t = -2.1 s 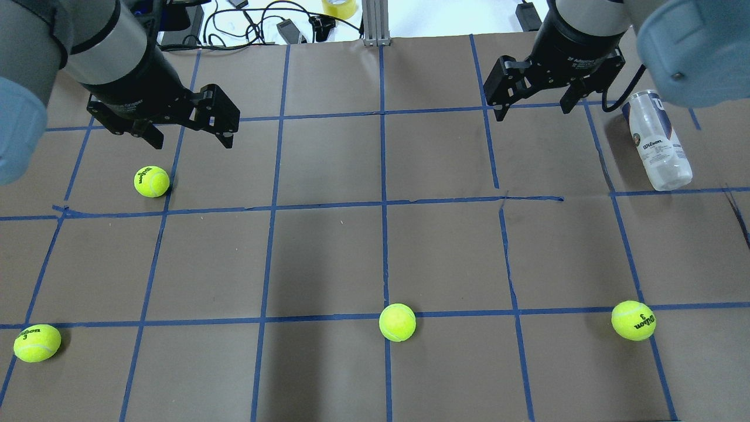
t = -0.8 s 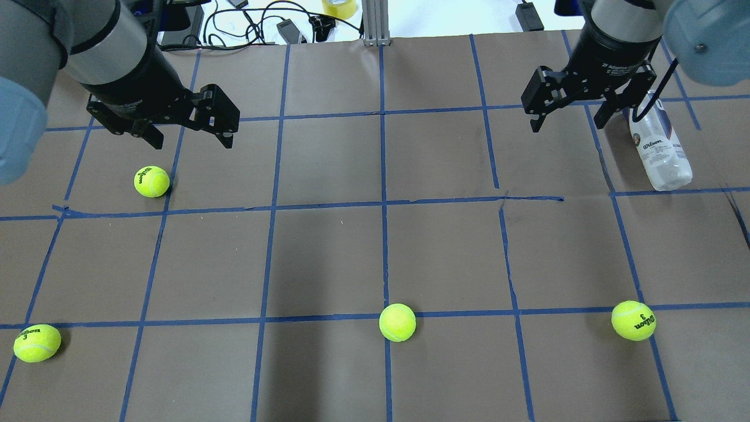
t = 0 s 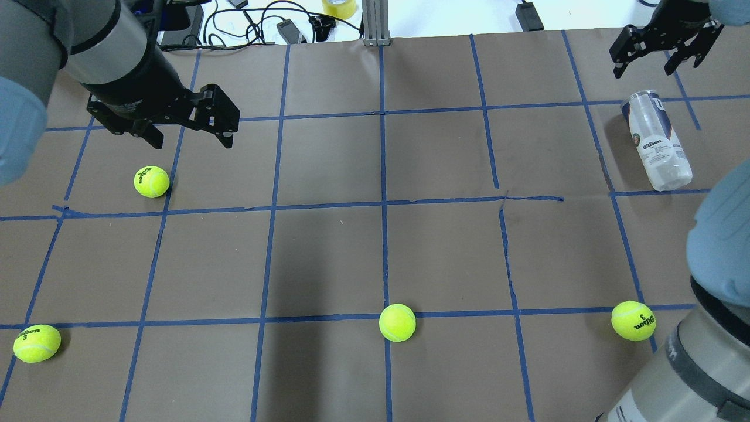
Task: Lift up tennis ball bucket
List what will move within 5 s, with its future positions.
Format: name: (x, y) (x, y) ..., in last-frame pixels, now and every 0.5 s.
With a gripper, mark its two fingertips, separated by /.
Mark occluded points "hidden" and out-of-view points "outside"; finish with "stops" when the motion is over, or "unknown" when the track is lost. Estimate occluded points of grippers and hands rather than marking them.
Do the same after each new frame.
clear tennis ball can: (659, 141) (659, 141) (659, 141) (658, 142) (660, 139) (657, 128) (595, 118) (514, 129) (452, 149) (408, 176) (374, 197)
robot's right gripper: (620, 73)/(667, 70) (629, 92)/(670, 88) (621, 104)/(660, 99) (621, 109)/(658, 104) (624, 109)/(655, 104) (617, 93)/(649, 87) (549, 85)/(579, 75) (459, 104)/(484, 84) (395, 142)/(412, 114) (358, 179)/(365, 148) (330, 205)/(334, 173)

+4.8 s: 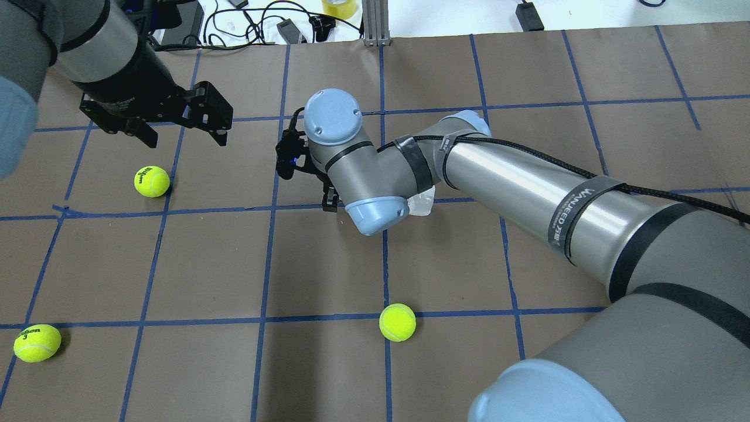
clear tennis ball can: (380, 193) (365, 203) stops
robot's left gripper: (159, 143)/(222, 140) (159, 143)/(222, 140) (159, 142)/(222, 139) (158, 142)/(222, 139) (158, 142)/(221, 139) (158, 142)/(221, 139) (158, 142)/(221, 139) (158, 142)/(221, 139) (158, 142)/(221, 139) (160, 143)/(223, 140) (176, 158)/(235, 157)
robot's right gripper: (335, 199)/(340, 168) (320, 214)/(324, 181) (319, 211)/(323, 172) (351, 175)/(359, 136) (436, 133)/(454, 98) (506, 118)/(539, 92) (525, 124)/(577, 104) (496, 134)/(553, 119) (504, 133)/(566, 124) (512, 132)/(576, 124) (511, 132)/(575, 125)

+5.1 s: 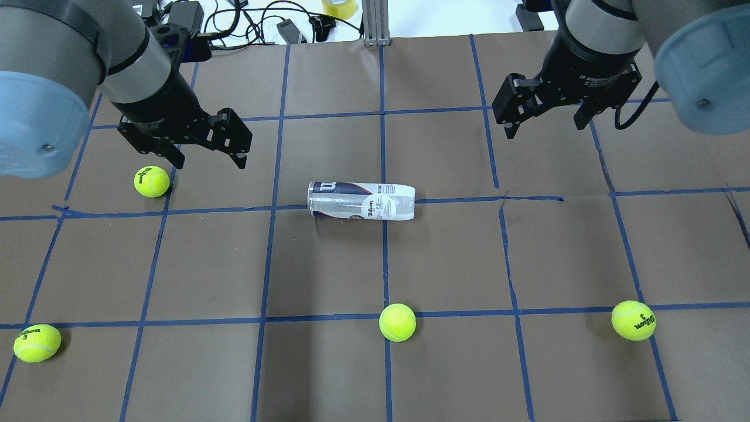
clear tennis ball can: (361, 202) (361, 202) (361, 202) (361, 202) (361, 202) (361, 202) (361, 202) (361, 201) (361, 195) (352, 178) (330, 162)
robot's left gripper: (185, 162)/(241, 161) (238, 170)/(284, 166) (277, 183)/(316, 176) (285, 183)/(316, 176) (300, 181)/(323, 169) (307, 190)/(328, 177) (312, 196)/(330, 183) (320, 191)/(332, 182) (327, 181)/(329, 180) (327, 156)/(328, 154) (322, 130)/(324, 128)

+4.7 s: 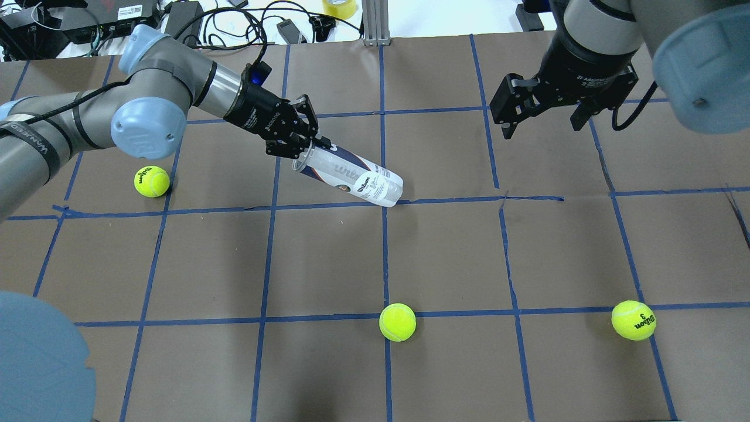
clear tennis ball can: (349, 172) (320, 156) (291, 140) (272, 127) (263, 117) (255, 115) (258, 119) (276, 121) (288, 122) stops
robot's left gripper: (327, 146)/(329, 144) (316, 124)/(319, 123) (294, 113)/(297, 112) (269, 100)/(272, 100) (269, 94)/(272, 94) (253, 93)/(256, 93) (270, 99)/(273, 100) (294, 105)/(299, 106) (278, 105)/(319, 106) (267, 79)/(317, 80) (252, 100)/(309, 100)

